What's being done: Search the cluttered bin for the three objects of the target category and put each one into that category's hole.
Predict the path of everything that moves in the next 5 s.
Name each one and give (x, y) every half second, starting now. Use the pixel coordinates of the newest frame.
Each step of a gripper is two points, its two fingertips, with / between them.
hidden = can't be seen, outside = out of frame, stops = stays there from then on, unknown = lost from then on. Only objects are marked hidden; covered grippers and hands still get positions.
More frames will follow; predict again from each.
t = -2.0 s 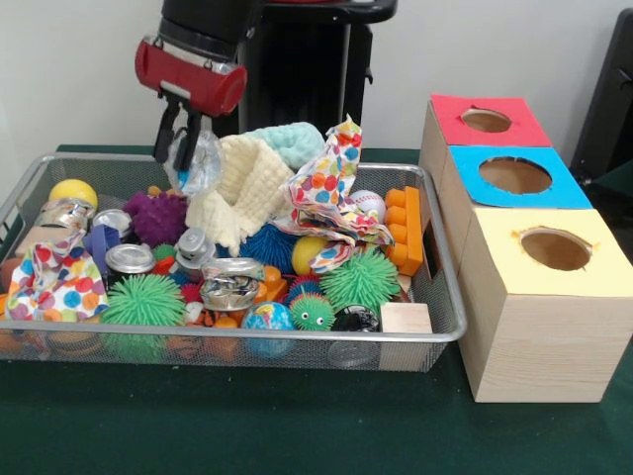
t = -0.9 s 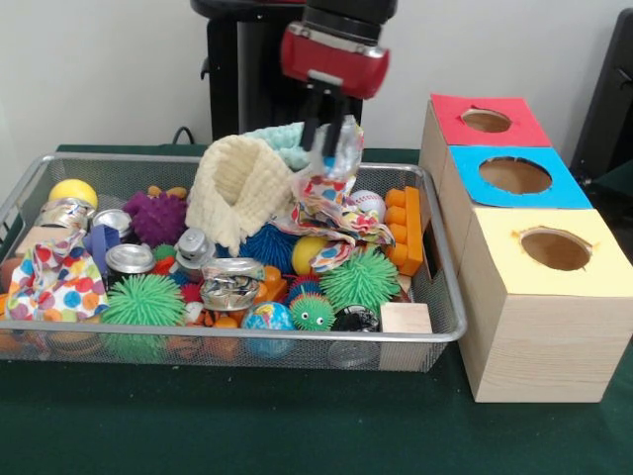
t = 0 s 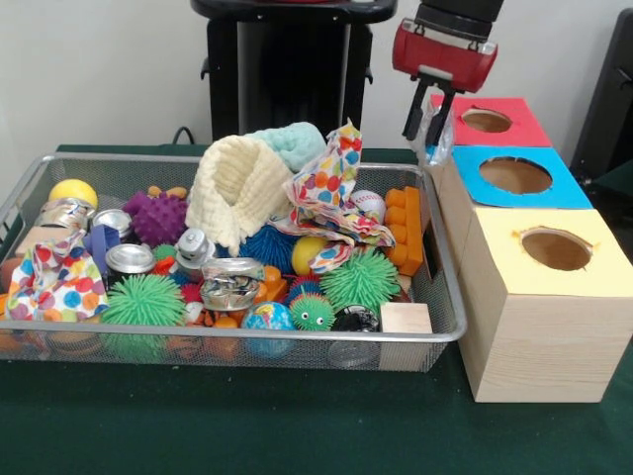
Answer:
crushed clear plastic bottle: (434, 136) (433, 130) (446, 121) (470, 128) (492, 148) (508, 161) hidden hidden hidden hidden hidden
gripper: (416, 141)/(410, 139) (411, 136)/(405, 134) (427, 122)/(421, 120) (454, 126)/(448, 123) (475, 153)/(468, 151) (491, 164)/(485, 162) (501, 174)/(466, 159) (484, 176)/(449, 161) (451, 169)/(416, 152) (374, 177)/(339, 161) (301, 216)/(268, 199)

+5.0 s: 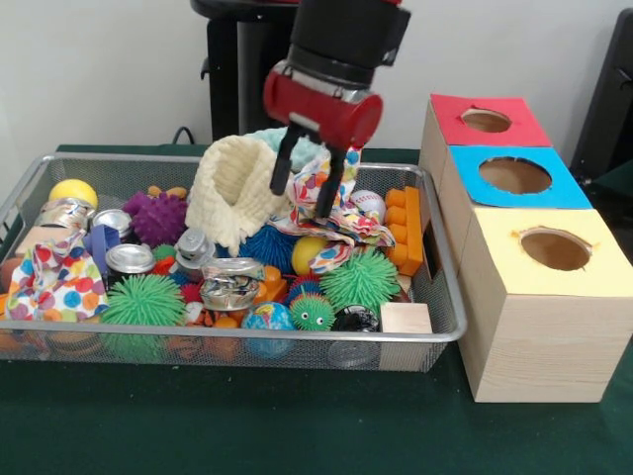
cream cloth: (239, 190) (238, 190) (237, 189) (230, 186) (221, 184) (206, 181) (149, 186) (117, 191) (114, 193) (107, 195) (94, 195)
mint green cloth: (285, 150) (285, 150) (285, 150) (280, 149) (275, 148) hidden (272, 149) (266, 152) (263, 153) (257, 155) (254, 168)
crumpled polka-dot paper: (327, 173) (325, 180) (328, 182) (327, 171) (329, 162) (311, 155) (255, 145) (222, 143) (225, 148) (206, 149) (187, 157)
crumpled polka-dot paper: (334, 231) (334, 230) (334, 224) (326, 217) (304, 207) (278, 200) (214, 197) (163, 178) (160, 178) (136, 172) (109, 168)
gripper: (304, 211)/(271, 194) (314, 232)/(283, 215) (318, 223)/(291, 205) (297, 209)/(272, 189) (258, 196)/(252, 191) (235, 185)/(235, 185) (186, 187)/(186, 187) (112, 166)/(112, 166) (115, 160)/(115, 160) (91, 156)/(91, 156) (69, 154)/(69, 154)

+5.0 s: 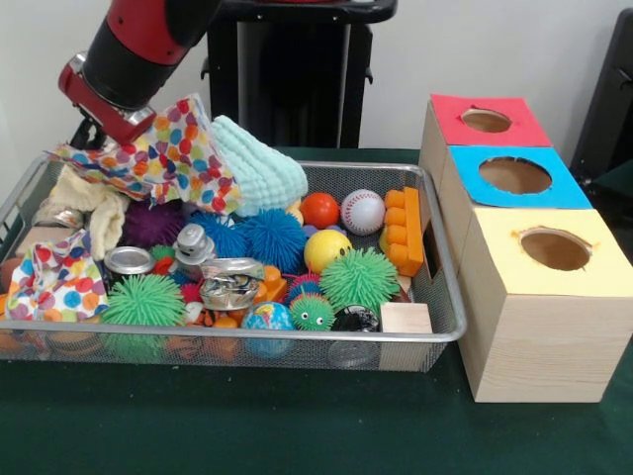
cream cloth: (94, 195) (93, 196) (93, 195) (95, 193) (96, 192) (96, 192) (98, 190) (99, 189) (99, 189) (109, 184) (116, 183)
mint green cloth: (254, 168) (254, 168) (254, 170) (254, 170) (254, 170) (254, 170) (254, 170) (254, 170) (254, 170) (258, 178) (262, 182)
crumpled polka-dot paper: (187, 156) (186, 160) (182, 168) (183, 172) (184, 172) (184, 172) (184, 172) (184, 172) (184, 172) (196, 171) (211, 170)
crumpled polka-dot paper: (109, 168) (107, 171) (81, 172) (77, 204) (89, 217) (91, 226) (78, 229) stops
gripper: (69, 154)/(69, 154) (65, 157)/(65, 157) (33, 157)/(33, 157) (22, 175)/(15, 169) (44, 200)/(12, 178) (84, 189)/(52, 168) (125, 184)/(91, 164) (180, 176)/(149, 157) (220, 164)/(193, 145) (239, 189)/(212, 172) (241, 191)/(226, 182)

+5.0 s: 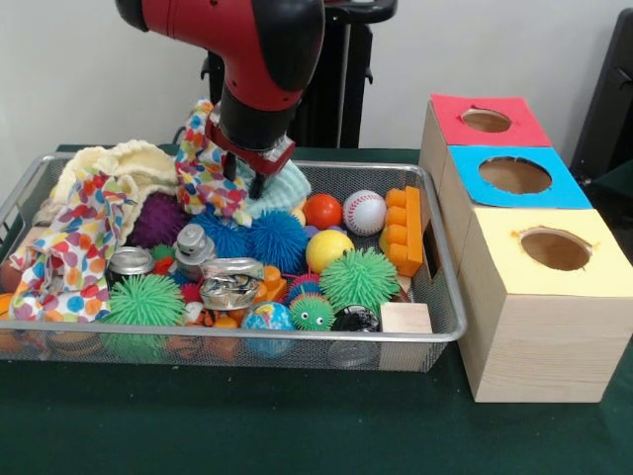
mint green cloth: (262, 182) (259, 180) (268, 170) (289, 171) (344, 191) (380, 208) (387, 221) stops
crumpled polka-dot paper: (211, 170) (216, 170) (217, 159) (244, 168) (290, 181) (322, 201) (311, 234) (300, 248) stops
gripper: (241, 191)/(226, 182) (234, 185)/(234, 185) (251, 166)/(251, 166) (286, 161)/(286, 161) (346, 168)/(346, 168) (375, 177)/(375, 177) (410, 204)/(377, 194) (390, 204)/(358, 193) (307, 178)/(277, 164) (227, 185)/(201, 169) (207, 194)/(182, 179)

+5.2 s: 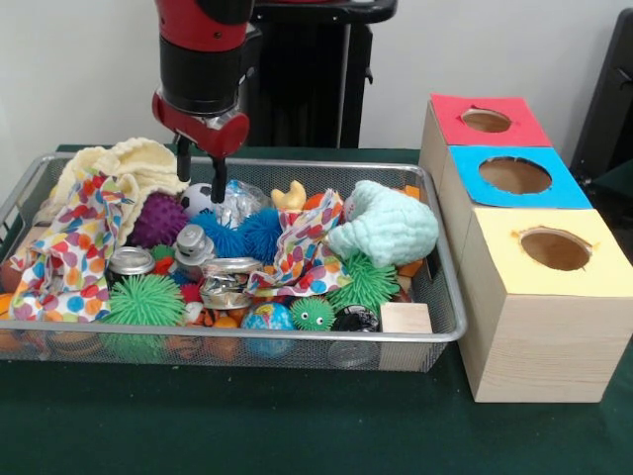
gripper: (206, 196)/(180, 181) (207, 200)/(182, 185) (232, 198)/(207, 184) (258, 207)/(233, 195) (279, 215)/(253, 203) (275, 188)/(248, 173) (255, 171)/(229, 155) (212, 204)/(186, 187) (209, 211)/(184, 195) (224, 214)/(199, 199) (238, 224)/(213, 209)

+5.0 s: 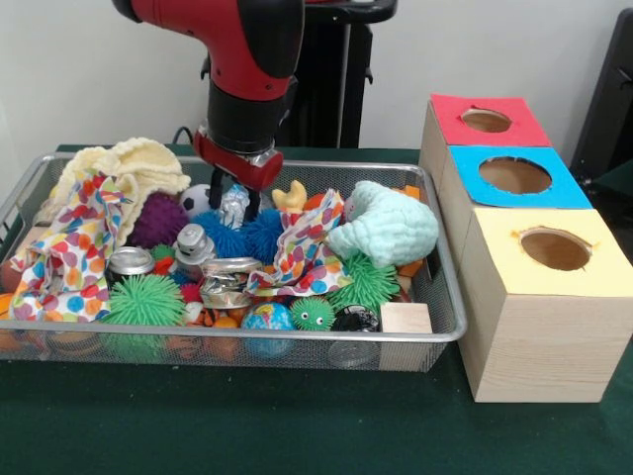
crushed clear plastic bottle: (241, 206) (243, 206) (249, 206) (257, 208) hidden (263, 196) (264, 192) stops
gripper: (238, 223)/(213, 209) (242, 226)/(217, 211) (252, 230)/(227, 214) (251, 221)/(241, 215) (246, 218)/(246, 218) (234, 222)/(234, 222) (213, 192)/(213, 192) (201, 182)/(201, 182) (250, 175)/(224, 160) (274, 159)/(249, 145) (287, 167)/(262, 154)

